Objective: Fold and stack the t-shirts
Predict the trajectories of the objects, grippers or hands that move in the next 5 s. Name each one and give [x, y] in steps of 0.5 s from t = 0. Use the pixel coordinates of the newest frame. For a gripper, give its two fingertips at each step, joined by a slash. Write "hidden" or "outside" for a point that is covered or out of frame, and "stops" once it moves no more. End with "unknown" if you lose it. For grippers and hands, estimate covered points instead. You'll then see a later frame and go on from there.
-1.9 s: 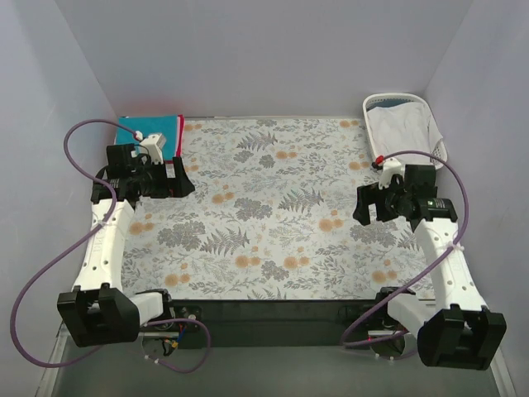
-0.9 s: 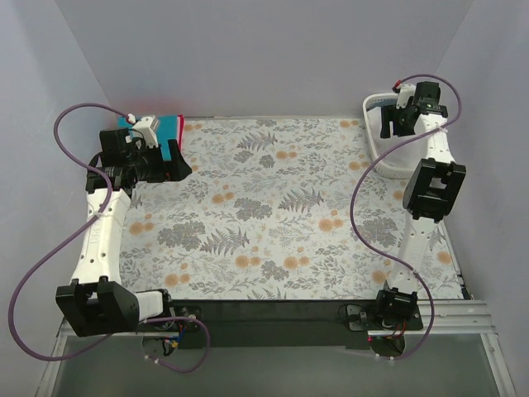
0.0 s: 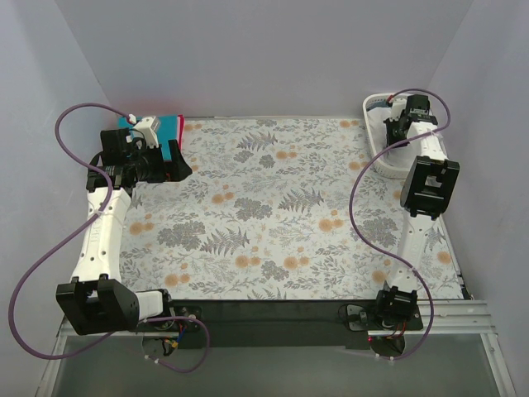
white t-shirt: [403, 132] [407, 131] [379, 113] [311, 177] [274, 223] [267, 229] [267, 230] [266, 233] stops
robot's left gripper: [166, 172]/[192, 170] [166, 171]/[192, 169] [163, 168]/[190, 167] [162, 165]/[189, 164] [187, 190]/[208, 196] [187, 220]/[201, 222] [186, 222]/[203, 223] [196, 209]/[197, 209] [188, 208]/[189, 208] stops
robot's right gripper: [389, 147]/[389, 147] [411, 109]/[411, 109] [416, 51]/[416, 51] [332, 103]/[345, 81] [321, 183]/[334, 172] [321, 188]/[332, 182] [314, 175]/[325, 170] [329, 206]/[329, 206] [338, 203]/[343, 201] [337, 189]/[343, 188] [333, 185]/[339, 185]

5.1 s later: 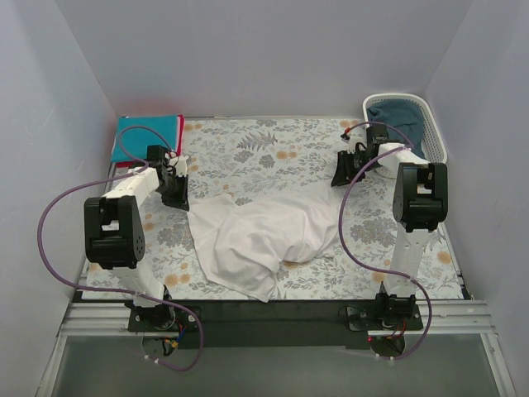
white t-shirt: [263, 235] [263, 235] [264, 233] [252, 232] [248, 233] [248, 233] [248, 233] [248, 233] [248, 233] [249, 220] [255, 170]
robot's left gripper: [188, 209]/[189, 209] [187, 210]/[188, 210] [183, 208]/[184, 208] [164, 199]/[165, 199] [168, 206]/[170, 206] [169, 204]/[170, 204] [169, 204]/[170, 204] [169, 204]/[170, 204] [169, 204]/[170, 204] [168, 179]/[169, 179] [149, 112]/[151, 112]
robot's right gripper: [331, 185]/[337, 184] [333, 186]/[334, 186] [338, 174]/[338, 174] [348, 206]/[348, 206] [345, 207]/[353, 205] [329, 220]/[331, 216] [328, 230]/[331, 222] [327, 237]/[331, 227] [332, 229]/[332, 228] [342, 191]/[342, 191] [362, 119]/[362, 119]

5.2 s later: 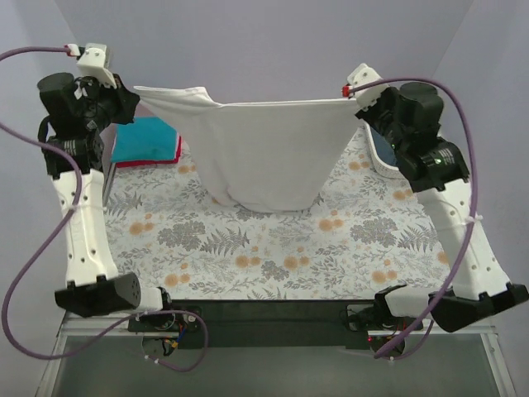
white t-shirt: [258, 147] [260, 135] [266, 200] [263, 217] [261, 228] [262, 231] [263, 233] stops
robot's left gripper: [135, 95]/[137, 95] [53, 104]/[56, 104] [100, 107]/[103, 108] [162, 172]/[163, 172] [177, 155]/[178, 155] [174, 167]/[176, 167] [179, 192]/[180, 192] [182, 214]/[183, 214] [182, 225]/[190, 227] [176, 199]/[184, 200] [167, 192]/[173, 192]
robot's right gripper: [380, 98]/[380, 98] [474, 87]/[474, 87] [392, 107]/[392, 107] [338, 161]/[338, 161] [339, 152]/[339, 152] [342, 154]/[342, 154] [341, 158]/[341, 158] [343, 165]/[343, 165] [344, 183]/[346, 176] [344, 168]/[346, 162] [335, 175]/[337, 173]

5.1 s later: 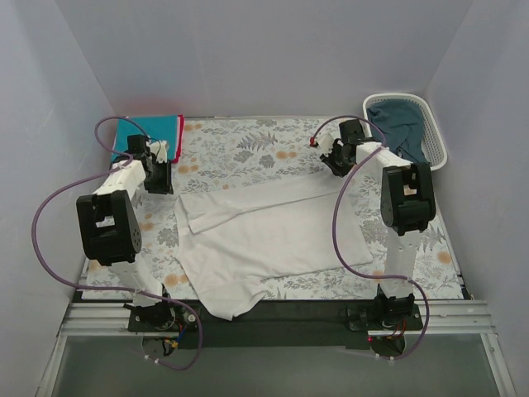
robot's left gripper: [167, 193]/[173, 192] [173, 203]/[179, 203] [174, 203]/[175, 203] [168, 198]/[175, 197] [175, 201]/[184, 200] [184, 219]/[192, 217] [187, 223]/[194, 221] [191, 223]/[196, 221] [188, 222]/[195, 220] [190, 221]/[194, 220] [189, 217]/[190, 216]
robot's right gripper: [335, 174]/[337, 172] [336, 175]/[338, 173] [337, 175]/[339, 173] [334, 177]/[338, 173] [293, 161]/[297, 156] [247, 185]/[251, 182] [226, 194]/[230, 190] [224, 200]/[229, 196] [223, 201]/[229, 196] [224, 201]/[228, 199] [226, 201]/[226, 201]

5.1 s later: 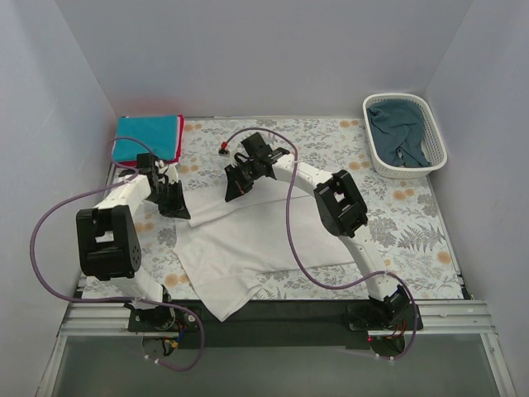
robot's left gripper: [189, 217]/[190, 217] [190, 223]/[191, 223] [191, 228]/[194, 228] [190, 219]/[195, 220] [211, 224]/[215, 225] [209, 224]/[212, 225] [213, 204]/[223, 205] [228, 211]/[240, 215] [226, 211]/[238, 216] [227, 212]/[237, 216] [229, 213]/[234, 215]
robot's right gripper: [226, 200]/[226, 200] [228, 203]/[228, 203] [231, 209]/[231, 209] [236, 219]/[237, 218] [245, 217]/[245, 216] [307, 173]/[308, 172] [335, 184]/[340, 182] [343, 176]/[350, 176] [340, 183]/[346, 183] [344, 183]/[349, 184] [344, 187]/[344, 187]

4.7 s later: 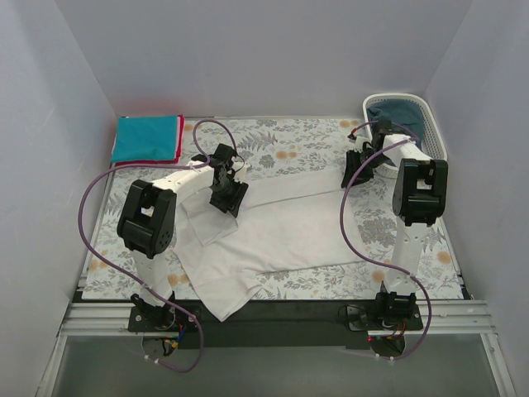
robot's left gripper: [227, 212]/[237, 216] [231, 214]/[232, 215] [227, 213]/[236, 216] [232, 203]/[242, 207] [234, 208]/[239, 210] [235, 213]/[236, 213] [229, 212]/[240, 216] [232, 211]/[244, 215] [240, 213]/[247, 217] [238, 213]/[239, 214] [234, 216]/[235, 217]

